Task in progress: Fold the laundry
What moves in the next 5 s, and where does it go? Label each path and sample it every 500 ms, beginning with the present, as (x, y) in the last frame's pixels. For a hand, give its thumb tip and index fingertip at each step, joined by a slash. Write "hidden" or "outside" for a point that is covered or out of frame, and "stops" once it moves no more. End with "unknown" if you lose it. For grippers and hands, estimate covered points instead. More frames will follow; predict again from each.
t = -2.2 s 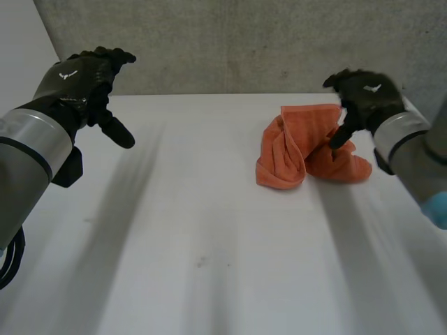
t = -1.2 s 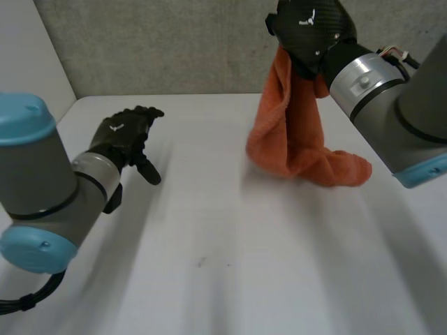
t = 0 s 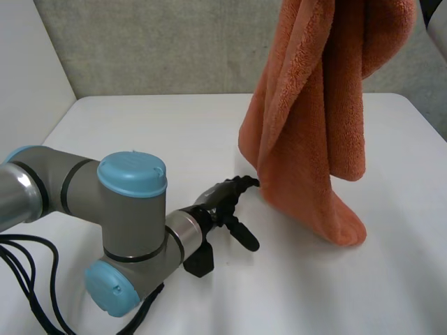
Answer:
orange towel: (316, 105) (315, 108) (313, 126) (267, 193) (239, 122) (228, 116) (239, 191) stops
left robot hand: (256, 248)/(259, 184) (258, 239)/(254, 183) (162, 128)/(169, 119) (129, 164)/(135, 154) (114, 107)/(121, 93) (104, 138)/(111, 126) (117, 199)/(124, 188) (119, 203)/(125, 192) (119, 203)/(125, 192) (120, 205)/(126, 194) (120, 206)/(127, 195)
right robot hand: outside outside (407, 14)/(400, 1) (376, 161)/(358, 139) (348, 95)/(337, 69) (337, 147)/(322, 114) (346, 223)/(324, 171) (339, 193)/(322, 167) (340, 198)/(311, 172) (333, 195)/(307, 177) (345, 206)/(323, 190)

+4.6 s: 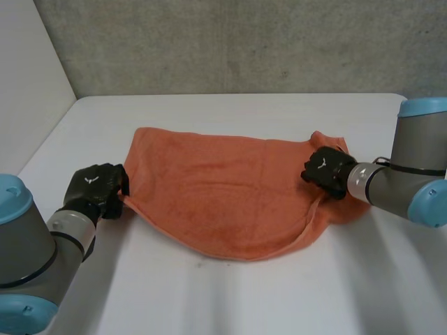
orange towel: (240, 193) (242, 194) (243, 195) (244, 196) (246, 191) (249, 186) (245, 188) (245, 201) (249, 201) (248, 184) (248, 188)
left robot hand: (120, 205)/(126, 194) (120, 207)/(127, 195) (121, 208)/(127, 196) (121, 209)/(127, 198) (115, 217)/(121, 203) (109, 224)/(115, 208) (86, 226)/(92, 210) (68, 222)/(76, 207) (90, 191)/(99, 171) (112, 152)/(124, 114) (113, 176)/(126, 114)
right robot hand: (331, 195)/(307, 179) (349, 209)/(327, 193) (366, 224)/(347, 207) (383, 238)/(367, 221) (393, 226)/(382, 210) (402, 214)/(397, 200) (410, 224)/(405, 211) (418, 231)/(408, 216) (409, 197)/(394, 175) (389, 163)/(376, 124) (393, 185)/(383, 136)

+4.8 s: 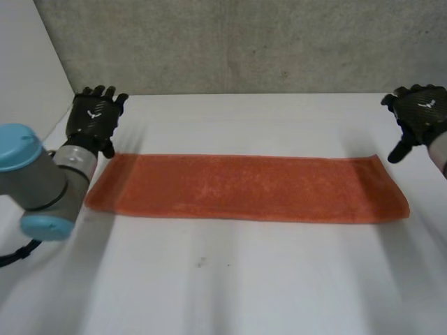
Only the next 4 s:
orange towel: (248, 188) (248, 188) (273, 191) (266, 197) (261, 201) (259, 201) (246, 201) (228, 207) (211, 212)
left robot hand: (110, 155)/(126, 96) (118, 209)/(125, 142) (119, 212)/(126, 146) (119, 212)/(126, 146) (137, 209)/(146, 143) (196, 201)/(213, 138) (178, 214)/(189, 150) (181, 229)/(189, 166) (184, 243)/(190, 181)
right robot hand: (391, 160)/(383, 103) (396, 223)/(383, 185) (433, 207)/(428, 191) (296, 210)/(278, 188) (243, 231)/(206, 186) (339, 223)/(321, 176) (317, 186)/(304, 160) (278, 204)/(263, 166) (238, 222)/(221, 172)

